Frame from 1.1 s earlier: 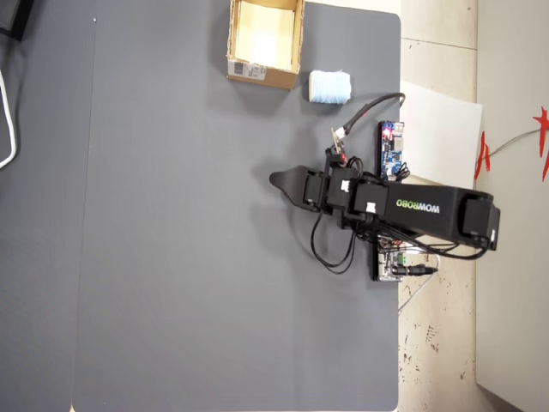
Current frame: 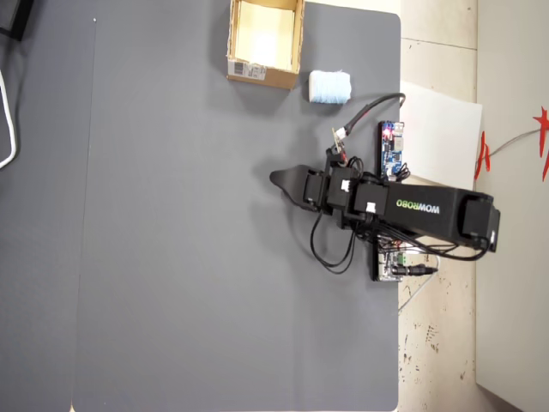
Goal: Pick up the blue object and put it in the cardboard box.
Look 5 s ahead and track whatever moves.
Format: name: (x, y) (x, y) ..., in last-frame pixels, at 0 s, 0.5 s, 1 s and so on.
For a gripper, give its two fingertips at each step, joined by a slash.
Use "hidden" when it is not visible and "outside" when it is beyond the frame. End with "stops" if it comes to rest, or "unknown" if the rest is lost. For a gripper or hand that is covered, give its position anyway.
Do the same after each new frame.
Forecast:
light blue spool of thread: (329, 88) (329, 88) (329, 88) (329, 88) (329, 88) (329, 88) (329, 87) (330, 85) (333, 78) (335, 70) (333, 49)
black robot gripper: (270, 177)/(275, 180) (270, 176)/(275, 180) (270, 175)/(275, 180) (270, 174)/(275, 179) (277, 130)/(282, 152) (296, 63)/(293, 100) (318, 54)/(319, 98) (326, 55)/(328, 96) (328, 63)/(330, 92) (330, 55)/(331, 81) (327, 31)/(326, 59)

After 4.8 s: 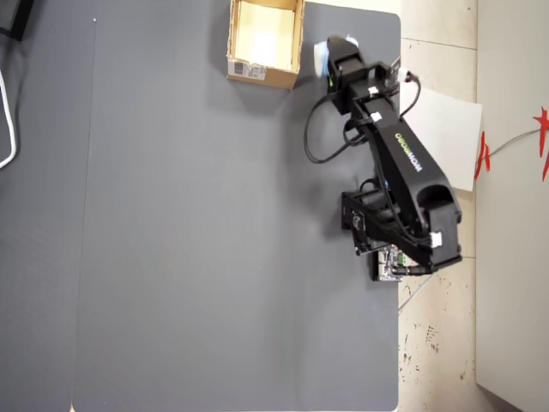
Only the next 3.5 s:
light blue spool of thread: (337, 57) (328, 38) (308, 28) (281, 28) (269, 26) (257, 23) stops
black robot gripper: (331, 39)/(330, 67) (321, 19)/(321, 48) (301, 10)/(301, 38) (274, 36)/(277, 59) (265, 92)/(269, 107) (256, 148)/(262, 154) (266, 180)/(272, 184) (269, 183)/(274, 185)

